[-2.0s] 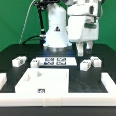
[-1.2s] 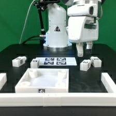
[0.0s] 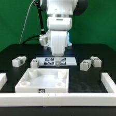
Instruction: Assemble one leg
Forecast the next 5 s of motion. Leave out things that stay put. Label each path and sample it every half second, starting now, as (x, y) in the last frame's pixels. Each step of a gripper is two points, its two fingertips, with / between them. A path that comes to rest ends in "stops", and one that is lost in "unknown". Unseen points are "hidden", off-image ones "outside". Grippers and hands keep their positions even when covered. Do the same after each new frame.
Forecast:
white square tabletop: (45, 81) (45, 81) (45, 81) (45, 81) (48, 81) (55, 81) (67, 82) (79, 84) (82, 85) stops
gripper: (59, 64)/(59, 60) (52, 73)/(54, 68) (52, 77)/(53, 71) (53, 75)/(53, 73) (53, 74)/(53, 74) (55, 74)/(55, 74) (71, 75)/(71, 74) (81, 77)/(81, 76) (84, 77)/(84, 77) (85, 80)/(83, 74) (85, 81)/(83, 74)

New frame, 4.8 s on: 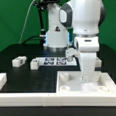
gripper: (85, 81)/(83, 74) (87, 72)/(85, 66) (88, 66)/(87, 61) (86, 64)/(94, 60) (90, 63)/(103, 60) (92, 62)/(106, 60) (92, 61)/(106, 58) (91, 60)/(105, 58) (91, 59)/(104, 58) (92, 59)/(105, 57) (92, 59)/(105, 57)

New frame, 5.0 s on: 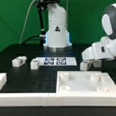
white table leg with tags: (96, 62) (96, 62) (96, 62) (96, 62) (97, 62) (97, 61) (96, 55) (95, 46) (95, 46) (96, 47) (96, 47)
white table leg with tags: (86, 65) (89, 66) (91, 66) stops
gripper: (92, 59)/(105, 57) (94, 59)/(106, 58) (92, 59)/(104, 58) (91, 60)/(103, 59) (93, 60)/(101, 59) (94, 60)/(100, 59) (93, 52)/(99, 52) (92, 43)/(98, 43) (92, 47)/(98, 46) (92, 46)/(98, 45) (90, 45)/(97, 44)

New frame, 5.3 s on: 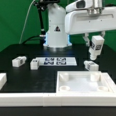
white table leg with tags: (96, 47) (98, 53) (103, 60) (102, 62) (103, 67) (105, 72) (107, 74) (107, 74) (107, 74) (105, 74) (105, 74)
gripper: (91, 46)/(98, 45) (94, 49)/(101, 48) (97, 61)/(104, 59) (96, 61)/(104, 59) (96, 66)/(104, 64) (98, 73)/(106, 71) (100, 72)/(109, 71) (100, 71)/(108, 70) (100, 72)/(108, 71) (98, 72)/(106, 71) (98, 72)/(106, 71)

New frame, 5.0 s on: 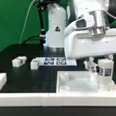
white table leg with tags: (105, 74) (104, 74) (104, 75) (103, 75) (103, 76) stops
gripper: (98, 72)/(106, 71) (98, 72)/(106, 71) (96, 74)/(104, 72) (97, 75)/(105, 74) (92, 76)/(110, 73) (91, 75)/(109, 72) (90, 68)/(109, 66) (94, 69)/(112, 64) (95, 68)/(113, 64) (92, 70)/(113, 66) (98, 70)/(107, 68)

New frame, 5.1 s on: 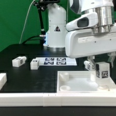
gripper: (98, 70)/(107, 68) (97, 70)/(107, 68) (96, 70)/(106, 69) (96, 70)/(105, 70) (96, 70)/(104, 71) (96, 70)/(111, 70) (90, 73)/(112, 71) (90, 73)/(110, 69) (93, 73)/(107, 70) (96, 72)/(104, 70) (97, 72)/(107, 72)

